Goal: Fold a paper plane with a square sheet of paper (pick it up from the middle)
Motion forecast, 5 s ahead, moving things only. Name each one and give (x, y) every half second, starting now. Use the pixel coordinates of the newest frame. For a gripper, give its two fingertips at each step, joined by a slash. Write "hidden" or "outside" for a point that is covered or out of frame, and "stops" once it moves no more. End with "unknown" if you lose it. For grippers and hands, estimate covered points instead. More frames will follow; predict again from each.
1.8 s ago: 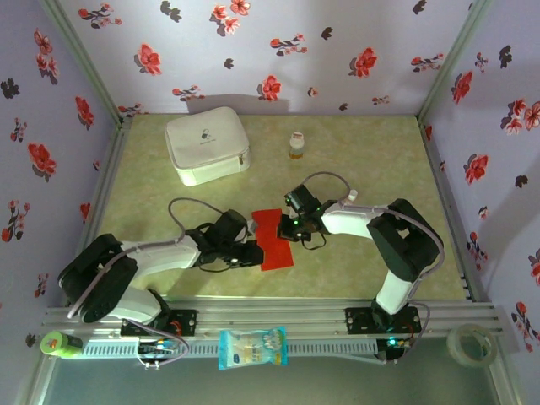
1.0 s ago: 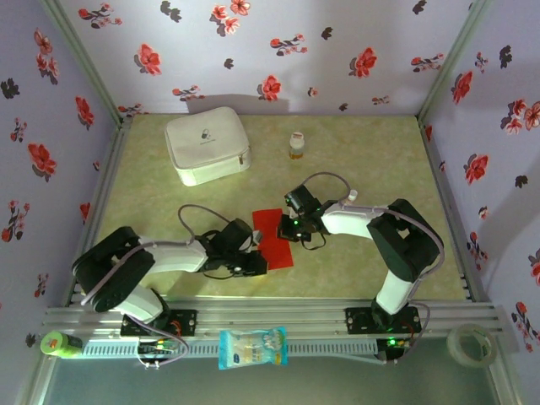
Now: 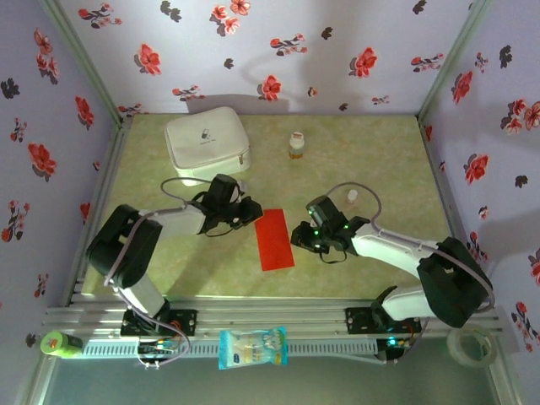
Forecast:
robot's left gripper: (261, 215)/(263, 213) (262, 219)/(263, 218) (261, 219)/(263, 218) (261, 219)/(263, 218) (262, 219)/(264, 218) (265, 216)/(267, 215) (265, 216)/(267, 215) (267, 213)/(268, 212) (267, 209)/(272, 206) (267, 217)/(278, 220) (273, 247)/(288, 261)
robot's right gripper: (294, 240)/(299, 242) (289, 241)/(296, 245) (286, 250)/(296, 255) (284, 250)/(292, 254) (279, 242)/(287, 246) (280, 235)/(287, 240) (283, 237)/(291, 243) (281, 231)/(287, 237) (284, 232)/(285, 234) (284, 229)/(284, 229) (285, 228)/(285, 228)

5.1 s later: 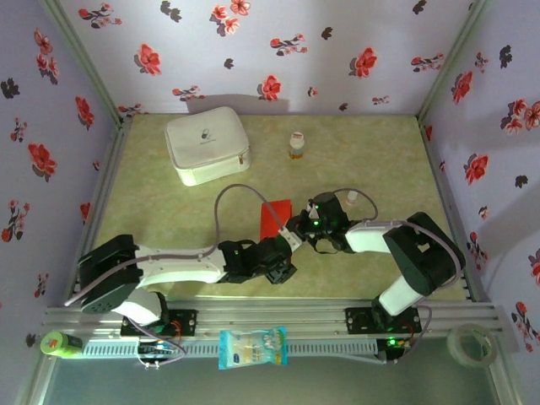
robot's left gripper: (277, 249)/(291, 265) (279, 247)/(289, 260) (282, 251)/(284, 253) (283, 249)/(283, 249) (279, 245)/(279, 245) (279, 245)/(279, 245) (274, 242)/(274, 242) (273, 241)/(273, 241) (270, 239)/(270, 239) stops
robot's right gripper: (285, 228)/(285, 228) (285, 228)/(285, 228) (285, 227)/(285, 228) (290, 227)/(295, 232) (303, 230)/(307, 234) (291, 248)/(291, 248) stops

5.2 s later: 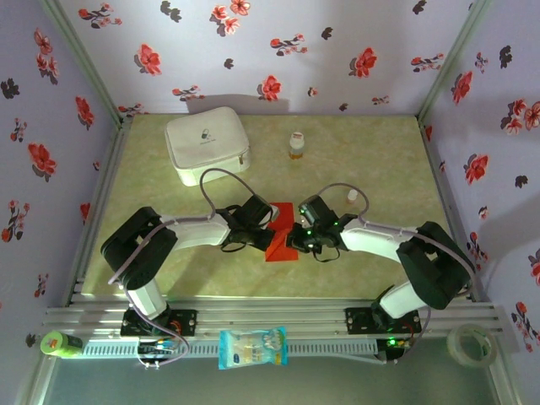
robot's right gripper: (288, 245)/(289, 245) (291, 251)/(291, 251) (291, 251)/(292, 251) (292, 250)/(292, 250) (292, 250)/(292, 250) (292, 250)/(292, 250) (291, 250)/(292, 250) (291, 250)/(292, 250) (291, 250)/(292, 250) (285, 232)/(285, 232) (279, 233)/(279, 233)

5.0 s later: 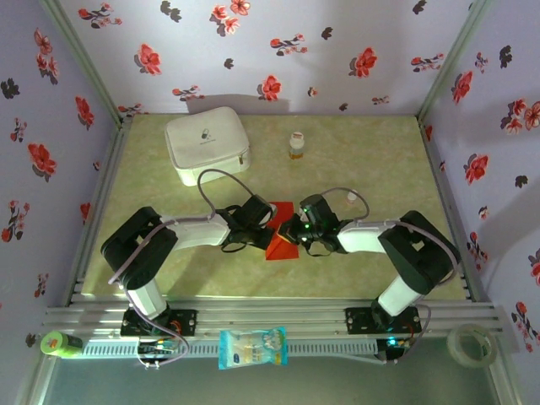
robot's left gripper: (268, 238)/(268, 238) (268, 238)/(268, 238) (268, 238)/(268, 238) (268, 238)/(268, 238) (268, 238)/(268, 238) (268, 238)/(268, 238) (268, 238)/(268, 238) (267, 238)/(268, 238) (263, 232)/(267, 233) (283, 238)/(283, 238) (281, 247)/(281, 247)
robot's right gripper: (279, 232)/(279, 233) (281, 238)/(281, 238) (287, 230)/(287, 230) (293, 229)/(293, 229) (294, 228)/(294, 229) (292, 224)/(292, 224) (281, 232)/(281, 232) stops

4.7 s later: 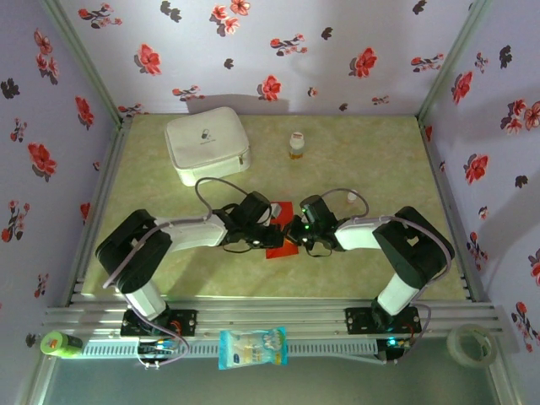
red folded paper: (280, 230) (280, 231) (280, 231) (280, 231) (280, 231) (280, 231) (280, 231) (284, 228) (289, 224) (288, 225) (284, 229)
robot's left gripper: (283, 243)/(283, 243) (279, 249)/(280, 249) (276, 252)/(277, 252) (267, 261)/(268, 261) (276, 244)/(276, 244) (274, 250)/(274, 250) (274, 250)/(274, 250) (273, 251)/(273, 251) (267, 254)/(267, 254) (275, 242)/(275, 242) (275, 246)/(275, 246)

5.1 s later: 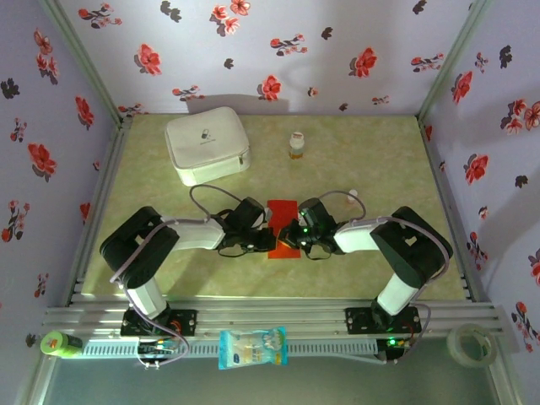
robot's left gripper: (275, 246)/(275, 246) (274, 247)/(274, 247) (275, 246)/(275, 246) (275, 246)/(275, 246) (272, 249)/(272, 249) (285, 237)/(285, 237) (278, 248)/(278, 248) (268, 260)/(268, 260) (269, 235)/(269, 235) stops
robot's right gripper: (279, 239)/(279, 239) (285, 234)/(285, 234) (295, 227)/(295, 227) (296, 222)/(296, 222) (293, 230)/(293, 230) (291, 230)/(292, 230) (291, 230)/(291, 230) (291, 231)/(291, 231) (283, 224)/(287, 226) (296, 238)/(302, 242) (290, 244)/(296, 248)

